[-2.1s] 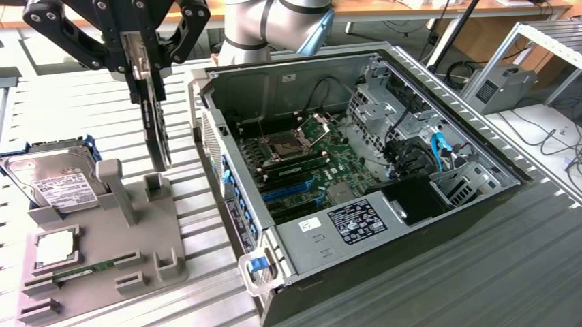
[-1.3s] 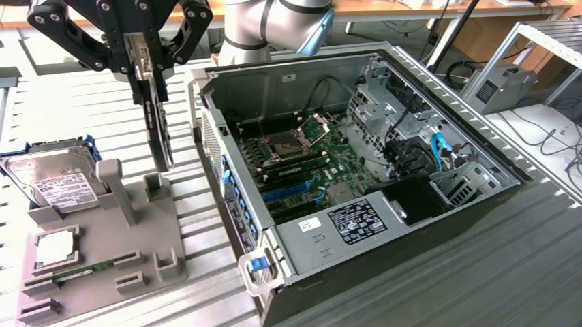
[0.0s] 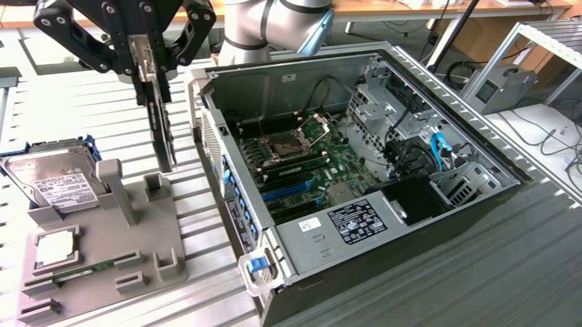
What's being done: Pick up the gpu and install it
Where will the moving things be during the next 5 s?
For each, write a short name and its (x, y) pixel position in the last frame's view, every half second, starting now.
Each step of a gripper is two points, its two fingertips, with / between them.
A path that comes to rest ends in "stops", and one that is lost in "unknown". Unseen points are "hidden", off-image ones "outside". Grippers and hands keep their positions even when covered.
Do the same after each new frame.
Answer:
black graphics card: (157, 111) (158, 111) (159, 112) (160, 112) (161, 113) (162, 114) (164, 114) (165, 114) (168, 115) (171, 115) (173, 115)
gripper: (164, 98)/(146, 100) (165, 98)/(147, 100) (165, 99)/(148, 101) (166, 99)/(149, 101) (167, 100)/(150, 102) (168, 100)/(151, 102) (169, 101)/(153, 103) (171, 101)/(154, 103) (173, 102)/(156, 104) (175, 103)/(158, 105) (178, 102)/(162, 105)

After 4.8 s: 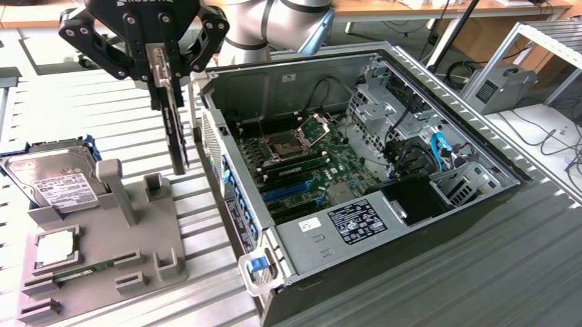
black graphics card: (172, 115) (175, 115) (178, 115) (181, 115) (184, 115) (186, 115) (189, 115) (191, 115) (193, 115) stops
gripper: (177, 103)/(160, 105) (180, 102)/(164, 104) (182, 102)/(166, 104) (185, 102)/(169, 104) (188, 102)/(172, 104) (190, 102)/(175, 104) (193, 102)/(177, 104) (195, 102)/(179, 104) (197, 102)/(181, 104) stops

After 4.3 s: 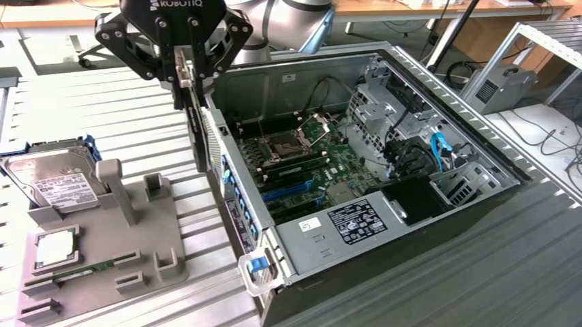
black graphics card: (194, 115) (196, 115) (198, 115) (200, 115) (202, 115) (204, 115) (206, 115) (208, 115) (211, 115) stops
gripper: (198, 102)/(182, 104) (200, 102)/(184, 104) (201, 102)/(185, 104) (203, 102)/(188, 104) (206, 102)/(190, 104) (208, 102)/(193, 104) (210, 102)/(195, 104) (212, 102)/(197, 104) (215, 102)/(200, 104) stops

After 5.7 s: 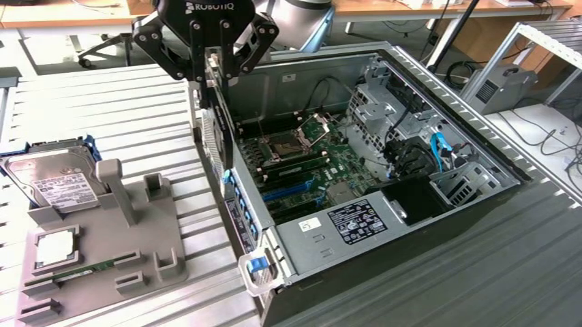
black graphics card: (217, 114) (220, 114) (222, 114) (225, 114) (227, 114) (240, 113) (260, 111) (272, 100) (277, 99) stops
gripper: (222, 102)/(207, 103) (224, 101)/(209, 103) (226, 101)/(211, 103) (228, 101)/(214, 103) (230, 101)/(216, 103) (237, 101)/(222, 103) (259, 99)/(246, 100) (275, 87)/(262, 88) (277, 87)/(265, 89) stops

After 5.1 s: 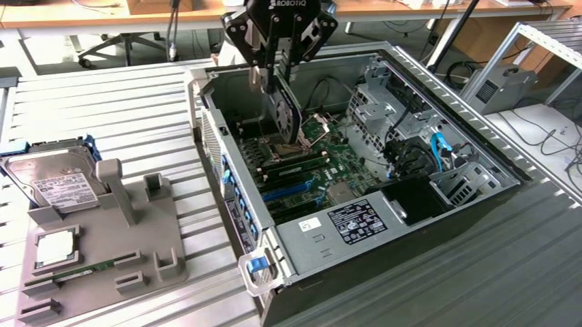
black graphics card: (281, 99) (283, 99) (284, 99) (286, 99) (287, 99) (289, 99) (290, 99) (291, 99) (292, 99) (294, 99) (297, 99)
gripper: (281, 88)/(269, 89) (283, 88)/(271, 90) (285, 88)/(273, 90) (286, 88)/(275, 90) (288, 88)/(276, 90) (289, 88)/(277, 90) (290, 88)/(278, 90) (291, 88)/(279, 90) (292, 88)/(281, 90) (295, 88)/(283, 89) (297, 87)/(286, 89)

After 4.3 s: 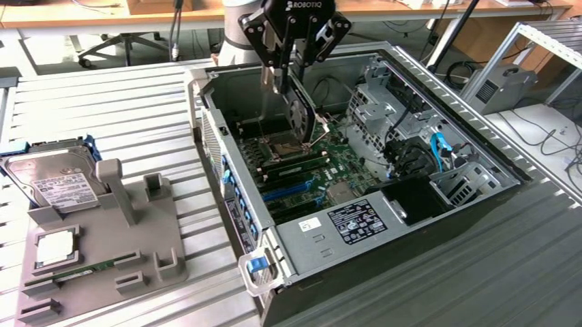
black graphics card: (293, 99) (296, 99) (298, 99) (301, 98) (304, 98) (307, 97) (309, 97) (312, 97) (315, 96) stops
gripper: (294, 88)/(282, 89) (296, 87)/(285, 89) (299, 87)/(288, 89) (302, 87)/(291, 88) (305, 87)/(294, 88) (307, 86)/(296, 88) (309, 86)/(298, 88) (313, 86)/(302, 87) (315, 86)/(304, 87) stops

